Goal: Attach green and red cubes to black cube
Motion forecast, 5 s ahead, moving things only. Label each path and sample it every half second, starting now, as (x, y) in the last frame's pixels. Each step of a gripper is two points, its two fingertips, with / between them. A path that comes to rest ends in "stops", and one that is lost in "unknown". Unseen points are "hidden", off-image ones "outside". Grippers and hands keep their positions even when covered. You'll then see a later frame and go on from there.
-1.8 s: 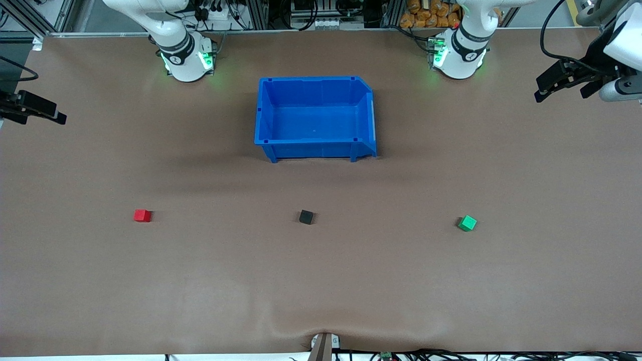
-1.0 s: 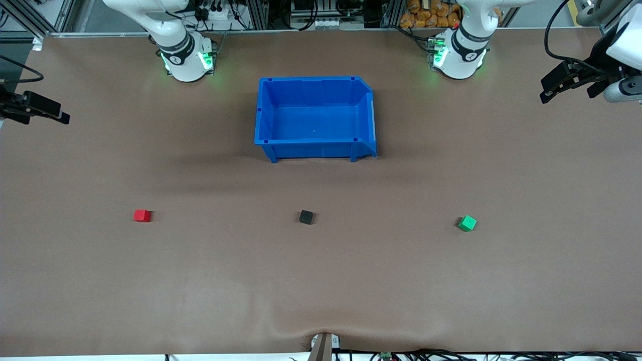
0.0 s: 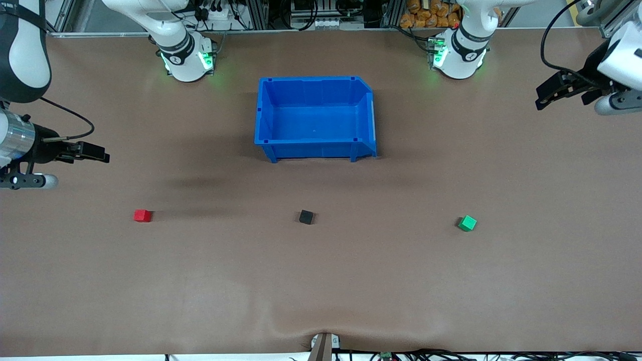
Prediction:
red cube: (142, 216) (142, 216) (142, 216) (142, 216) (142, 216) (142, 216) (141, 217) (135, 225) (137, 233) (177, 236) (212, 240)
robot's left gripper: (542, 109)/(585, 104) (520, 141)/(560, 137) (498, 165)/(533, 162) (483, 186)/(515, 182) (471, 210)/(495, 197) (469, 222)/(487, 203) (474, 227)/(489, 206) (474, 236)/(487, 215) (469, 239)/(481, 218) (468, 237)/(478, 217) (467, 233)/(475, 219)
robot's right gripper: (75, 160)/(107, 159) (83, 176)/(115, 176) (110, 199)/(137, 200) (119, 213)/(146, 213) (124, 215)/(150, 214) (128, 213)/(152, 212) (139, 211)/(150, 210) (132, 220)/(143, 217) (130, 232)/(140, 224) (160, 240)/(166, 229) (208, 244)/(212, 232)

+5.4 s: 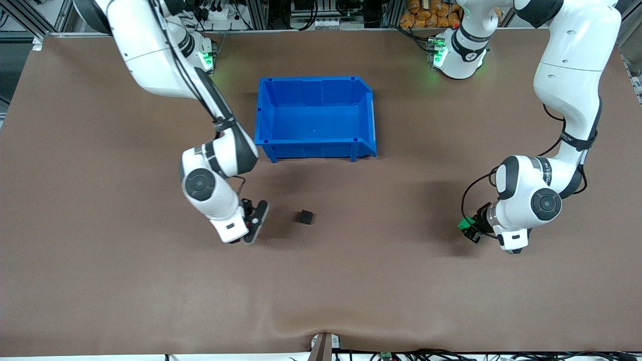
green cube: (464, 226) (456, 228) (449, 231) (428, 232) (415, 234) (404, 234) (393, 232) (383, 230) (377, 231) (357, 229) (340, 225)
robot's left gripper: (467, 231)/(472, 222) (458, 233)/(462, 224) (452, 237)/(455, 227) (427, 240)/(428, 228) (421, 241)/(421, 230) (408, 240)/(407, 228) (397, 238)/(396, 226) (387, 235)/(386, 223) (381, 236)/(380, 224) (361, 233)/(360, 222) (344, 231)/(343, 220)
robot's right gripper: (245, 234)/(250, 223) (271, 217)/(275, 206) (278, 211)/(282, 201) (283, 215)/(287, 205) (286, 218)/(289, 208) (287, 224)/(295, 202) (265, 235)/(277, 211) (203, 248)/(222, 224) (146, 246)/(170, 224) (111, 229)/(138, 212) (87, 208)/(118, 197)

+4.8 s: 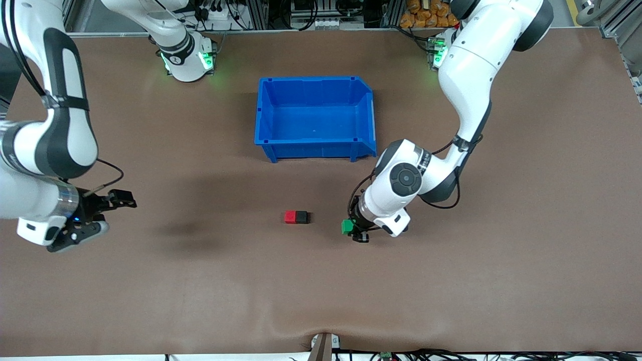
red cube: (290, 217) (290, 217) (290, 217) (290, 217) (290, 218) (291, 219) (292, 218) (298, 210) stops
green cube: (347, 227) (331, 223) (321, 220) (316, 218) (313, 218) (313, 219) (314, 217) (319, 211) stops
robot's left gripper: (352, 231)/(350, 220) (334, 228)/(334, 217) (324, 224)/(325, 214) (318, 223)/(319, 213) (315, 225)/(315, 215) (315, 225)/(314, 214) (317, 221)/(317, 211) (323, 215)/(323, 204) (324, 214)/(324, 201) (334, 226)/(341, 199) (388, 233)/(403, 204)
robot's right gripper: (104, 217)/(133, 204) (68, 198)/(101, 191) (52, 174)/(86, 169) (34, 145)/(68, 141) (33, 134)/(69, 131) (28, 118)/(66, 118) (26, 113)/(63, 116) (25, 113)/(60, 118) (20, 112)/(55, 118) (13, 112)/(48, 118) (20, 115)/(54, 123)

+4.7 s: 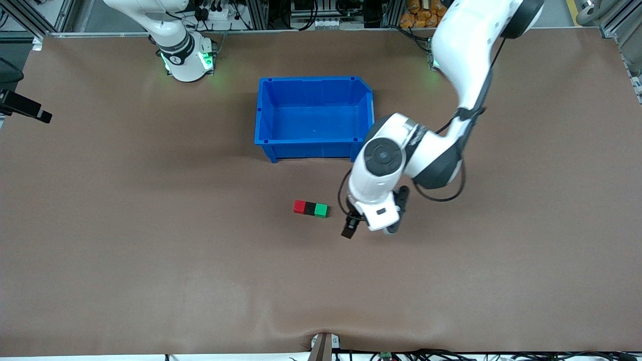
robot's left gripper: (350, 229)/(361, 201) (434, 230)/(451, 200) (486, 208)/(512, 182) (511, 188)/(546, 170) (511, 178)/(550, 165) (524, 174)/(564, 163) (535, 170)/(574, 157) (534, 159)/(574, 148) (529, 143)/(569, 133) (521, 133)/(561, 124) (512, 133)/(552, 125)
robot's right gripper: (15, 113)/(50, 119) (28, 119)/(62, 127) (28, 119)/(62, 128) (27, 120)/(61, 129) (27, 120)/(61, 129) (26, 120)/(60, 130) (26, 121)/(59, 131) (25, 122)/(58, 131) (20, 122)/(54, 132) (19, 122)/(52, 132) (25, 123)/(64, 132)

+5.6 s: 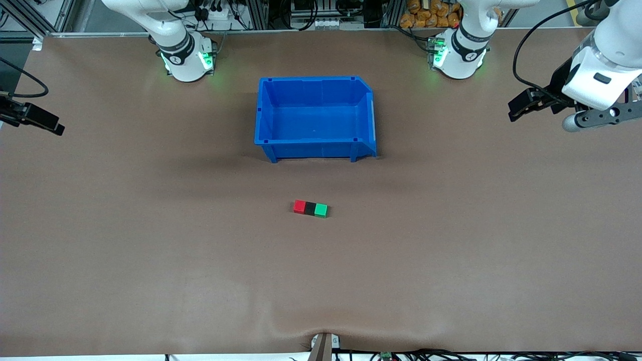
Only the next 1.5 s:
robot's left gripper: (515, 121)/(554, 113) (527, 116)/(567, 109) (535, 119)/(578, 113) (541, 120)/(582, 113)

